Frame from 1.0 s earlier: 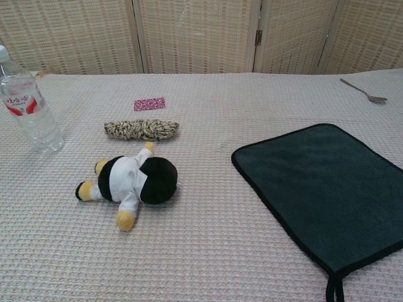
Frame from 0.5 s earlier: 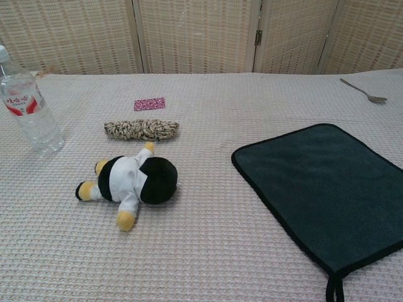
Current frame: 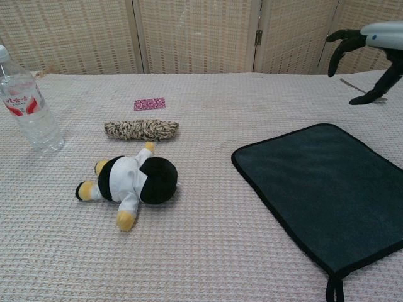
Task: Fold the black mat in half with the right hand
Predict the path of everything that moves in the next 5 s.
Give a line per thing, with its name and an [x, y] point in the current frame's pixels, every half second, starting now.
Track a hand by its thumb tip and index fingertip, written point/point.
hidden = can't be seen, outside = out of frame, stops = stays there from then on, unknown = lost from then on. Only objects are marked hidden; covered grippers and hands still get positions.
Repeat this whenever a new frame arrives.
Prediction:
black mat with yellow underside: [336, 190] [336, 190] [336, 190] [336, 190] [337, 190] [338, 189] [342, 191] [356, 205] [360, 210] [362, 212] [363, 214]
right robot hand: [351, 103]/[331, 75] [295, 119]/[286, 108] [286, 131]/[278, 123] [283, 140]/[277, 134] [286, 142]/[283, 138] [294, 142]/[291, 138] [315, 153]/[313, 149] [373, 194]/[369, 189] [394, 221]/[391, 216] [402, 233]/[402, 229] [402, 235]/[402, 227]

